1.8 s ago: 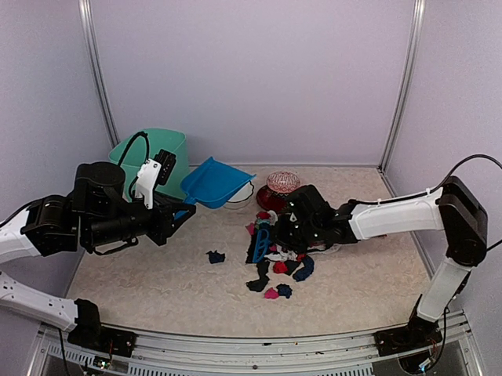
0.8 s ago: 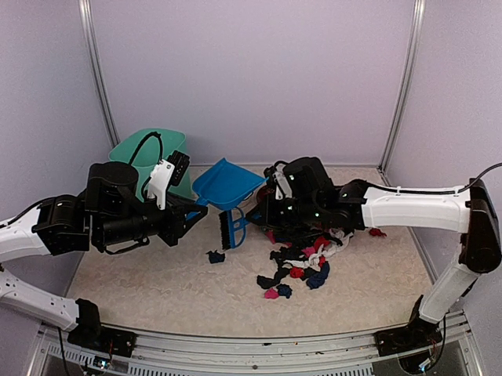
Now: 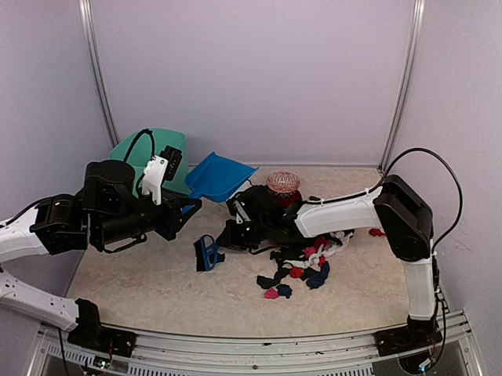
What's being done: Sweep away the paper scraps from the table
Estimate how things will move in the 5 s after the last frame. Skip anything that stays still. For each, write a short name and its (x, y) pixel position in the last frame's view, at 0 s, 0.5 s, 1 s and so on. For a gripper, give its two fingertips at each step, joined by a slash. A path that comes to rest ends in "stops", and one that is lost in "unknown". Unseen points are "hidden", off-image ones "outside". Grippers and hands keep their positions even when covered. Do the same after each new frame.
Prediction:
blue dustpan: (217, 179) (221, 181) (229, 177) (229, 176) (228, 174) (222, 172) (224, 174) (230, 175) (234, 175) (231, 174) (224, 172)
blue hand brush: (210, 251) (261, 253) (300, 238) (279, 222) (263, 214) (266, 222) (287, 227) (320, 212) (356, 169) (341, 175) (321, 191)
pile of multicoloured paper scraps: (304, 250) (304, 250) (307, 249) (307, 249) (307, 249) (307, 249) (311, 250) (315, 250) stops
small navy paper scrap: (217, 257) (268, 256) (281, 257) stops
long navy paper scrap: (318, 277) (318, 277) (319, 277) (319, 277) (319, 277) (319, 277) (321, 279) (326, 284) stops
robot's left gripper: (194, 201)/(199, 203) (198, 202)/(203, 205) (206, 198)/(211, 201) (207, 196)/(212, 199) (202, 196)/(207, 198) (197, 194)/(202, 196) (200, 197)/(205, 199) (206, 196)/(211, 198) (210, 196)/(215, 198) (206, 194)/(211, 196) (200, 193)/(205, 195)
robot's right gripper: (219, 243)/(220, 244) (272, 244)/(273, 244) (311, 229)/(312, 230) (295, 192)/(296, 192) (267, 206)/(268, 206) (275, 212)/(276, 213) (299, 224)/(300, 225) (328, 202)/(329, 203) (363, 165)/(364, 165) (340, 183)/(340, 183) (325, 190)/(325, 189)

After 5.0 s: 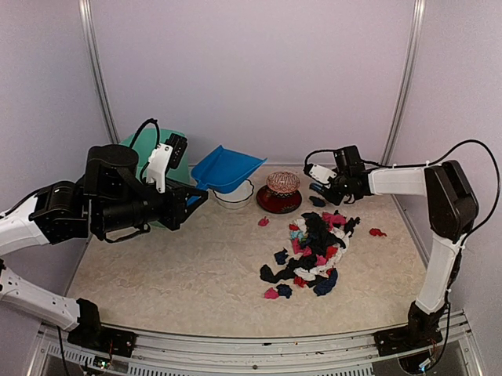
blue dustpan: (224, 172) (225, 172) (229, 176) (231, 178) (231, 179) (230, 179) (230, 179) (232, 178) (233, 177) (228, 175) (222, 174)
blue hand brush: (321, 190) (318, 202) (320, 205) (357, 193) (384, 216) (374, 230) (352, 230) (329, 227) (327, 201) (285, 190) (259, 200)
pile of multicoloured paper scraps: (315, 250) (315, 250) (315, 250) (315, 250) (315, 250) (314, 250) (313, 250) (304, 253) stops
small red paper scrap: (377, 233) (377, 233) (377, 233) (377, 233) (377, 233) (376, 233) hidden (325, 237) (329, 239) stops
robot's left gripper: (200, 193)/(205, 195) (201, 194)/(206, 196) (205, 197)/(210, 199) (208, 198)/(213, 200) (208, 198)/(213, 201) (206, 199)/(211, 201) (207, 199)/(212, 201) (209, 198)/(214, 200) (209, 198)/(214, 200) (206, 195)/(211, 197) (201, 195)/(206, 197)
robot's right gripper: (325, 189)/(326, 188) (320, 201)/(320, 200) (322, 202)/(322, 201) (356, 182)/(357, 181) (386, 205)/(387, 205) (374, 220)/(375, 219) (349, 220)/(350, 219) (328, 224)/(329, 223) (341, 188)/(342, 187) (294, 183)/(295, 183) (265, 197)/(266, 197)

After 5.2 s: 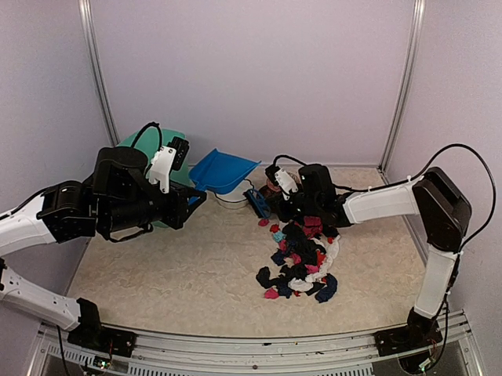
blue dustpan: (220, 173) (225, 200) (230, 228) (234, 257) (233, 292) (239, 299) (254, 291) (264, 286) (266, 282) (263, 274) (259, 266)
blue hand brush: (260, 203) (288, 205) (315, 206) (342, 212) (355, 244) (344, 261) (322, 266) (300, 266) (296, 267) (319, 255) (342, 243)
pile of multicoloured paper scraps: (303, 254) (303, 254) (303, 254) (303, 254) (303, 254) (302, 254) (297, 256) (282, 258) (278, 257) (279, 250) (281, 244)
long navy paper scrap: (327, 289) (327, 289) (327, 289) (327, 289) (327, 289) (327, 289) (322, 291) (318, 292) (318, 292) (316, 290) (315, 288)
robot's left gripper: (199, 194)/(204, 196) (200, 195)/(205, 196) (206, 209)/(211, 211) (208, 273)/(212, 277) (207, 305)/(211, 309) (215, 310)/(218, 314) (230, 300)/(233, 304) (240, 295)/(244, 299) (241, 291)/(245, 294) (238, 285)/(242, 289) (237, 276)/(241, 279)
robot's right gripper: (267, 201)/(268, 201) (284, 212)/(284, 212) (316, 182)/(317, 181) (349, 207)/(350, 207) (360, 236)/(361, 235) (348, 253)/(349, 253) (319, 255)/(320, 255) (297, 256)/(298, 255) (297, 258)/(298, 257) (319, 234)/(320, 234) (350, 234)/(351, 233)

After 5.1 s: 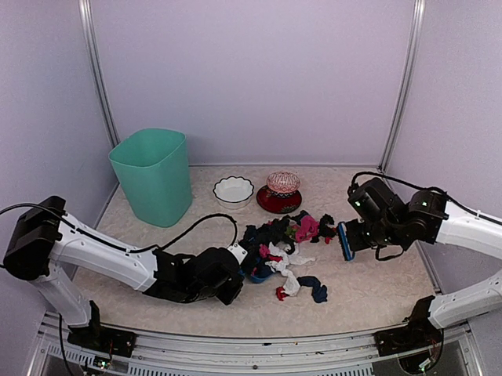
blue dustpan: (258, 265) (251, 252) (243, 240) (231, 224) (222, 195) (203, 157) (178, 139) (161, 137) (155, 135) (153, 130) (144, 115)
blue hand brush: (346, 240) (345, 242) (344, 243) (343, 244) (342, 244) (340, 246) stops
robot's left gripper: (237, 275)/(241, 278) (231, 265)/(236, 269) (223, 252)/(227, 256) (211, 236)/(216, 239) (203, 209)/(209, 212) (186, 174)/(191, 176) (162, 152)/(167, 152) (148, 152)/(153, 150) (146, 151)/(148, 147) (149, 142)/(149, 138) (139, 133)/(136, 128)
robot's right gripper: (352, 233)/(353, 233) (352, 236)/(353, 235) (349, 236)/(350, 236) (348, 237)/(349, 237) (347, 237)/(348, 237) (346, 239)/(347, 239) stops

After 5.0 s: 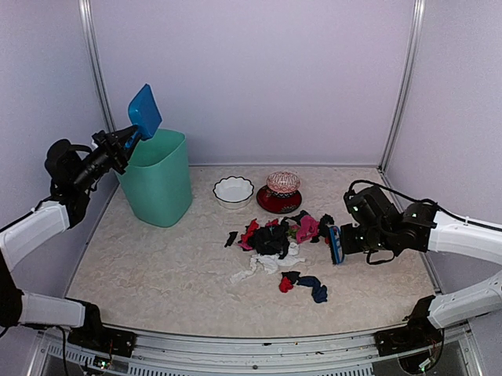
blue dustpan: (144, 114) (146, 110) (155, 108) (170, 117) (179, 136) (180, 148) (185, 158) (196, 168) (209, 176) (211, 179) (212, 181)
blue hand brush: (337, 244) (336, 242) (325, 235) (294, 227) (255, 227) (239, 234) (241, 237) (269, 242) (288, 234) (255, 262) (258, 269)
pile of multicoloured paper scraps: (278, 240) (278, 240) (278, 240) (278, 240) (278, 240) (278, 240) (281, 241) (292, 245) (302, 246) stops
robot's left gripper: (139, 133)/(136, 128) (137, 128)/(134, 124) (147, 126)/(146, 122) (164, 136)/(165, 133) (164, 156)/(167, 155) (161, 169)/(165, 169) (161, 176)/(165, 177) (174, 185)/(178, 186) (187, 193)/(191, 194) (191, 196)/(196, 198) (192, 198)/(197, 199)
robot's right gripper: (343, 237)/(344, 237) (345, 237)/(346, 237) (340, 231)/(341, 231) (311, 223)/(312, 223) (255, 215)/(256, 215) (239, 228)/(240, 229) (249, 232)/(250, 233) (281, 235)/(282, 236) (300, 227)/(301, 228) (261, 245)/(262, 246) (268, 258)/(269, 258)

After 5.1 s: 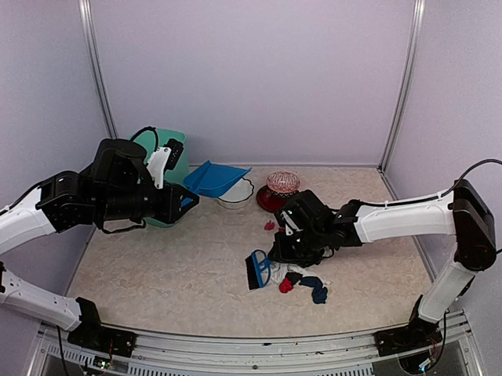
blue dustpan: (213, 181) (216, 184) (217, 183) (226, 206) (225, 252) (231, 285) (240, 292) (249, 289) (254, 287) (258, 283) (259, 281)
blue hand brush: (259, 269) (274, 260) (269, 279) (292, 283) (319, 235) (338, 225) (328, 226) (316, 235) (300, 247) (288, 259) (283, 259)
pile of multicoloured paper scraps: (303, 246) (303, 246) (303, 246) (303, 246) (303, 246) (303, 246) (302, 246) (298, 247) (286, 256) (274, 267) (269, 272)
robot's left gripper: (192, 198)/(197, 200) (195, 201)/(200, 202) (198, 200)/(203, 201) (206, 221)/(211, 223) (201, 265)/(206, 268) (210, 296)/(214, 300) (216, 300)/(220, 304) (225, 299)/(229, 303) (230, 299)/(233, 302) (235, 294)/(239, 297) (238, 291)/(242, 294)
robot's right gripper: (271, 256)/(272, 257) (285, 249)/(286, 249) (277, 266)/(278, 265) (301, 271)/(302, 270) (326, 222)/(327, 222) (344, 216)/(345, 215) (332, 218)/(333, 218) (317, 230)/(318, 229) (300, 244)/(301, 243) (289, 254)/(290, 254) (284, 254)/(285, 253)

